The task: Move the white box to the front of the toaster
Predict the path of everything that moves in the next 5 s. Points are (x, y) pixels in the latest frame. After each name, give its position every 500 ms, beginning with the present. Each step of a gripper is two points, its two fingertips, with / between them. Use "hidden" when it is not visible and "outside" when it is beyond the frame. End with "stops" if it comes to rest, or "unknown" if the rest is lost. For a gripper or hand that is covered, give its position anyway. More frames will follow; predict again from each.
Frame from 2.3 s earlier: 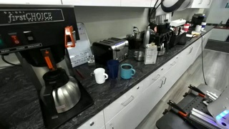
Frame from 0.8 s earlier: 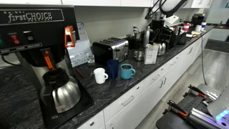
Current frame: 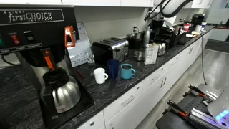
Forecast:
white box: (151, 54) (151, 54) (151, 54) (151, 54) (151, 54) (151, 54) (152, 53) (153, 52) (152, 50) (148, 50) (148, 50)
gripper: (155, 38)/(152, 43) (153, 40)/(153, 45) (153, 40)/(153, 46) (151, 42)/(152, 48) (150, 45)/(152, 50) (150, 50)/(151, 54) (150, 51)/(150, 53) (151, 50)/(151, 51) (151, 47)/(151, 48) (147, 47)/(146, 47) (147, 47)/(146, 47)

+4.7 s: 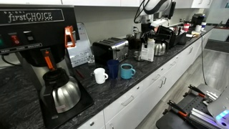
white box: (148, 50) (148, 50) (146, 50) (144, 50) (141, 51) (138, 53) (132, 55) (124, 56) (122, 57) stops
gripper: (147, 47)/(146, 47) (147, 47)/(146, 47) (145, 46)/(144, 46) (143, 46)/(142, 46) (143, 46)/(141, 47) (139, 48)/(137, 48) (133, 51)/(132, 51) (125, 52)/(124, 51) (124, 53)/(122, 53) (126, 52)/(120, 51) (127, 51)/(117, 49)

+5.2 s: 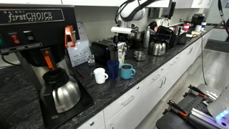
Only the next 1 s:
gripper: (127, 50)/(117, 48) (126, 40)/(116, 37) (126, 38)/(116, 35)

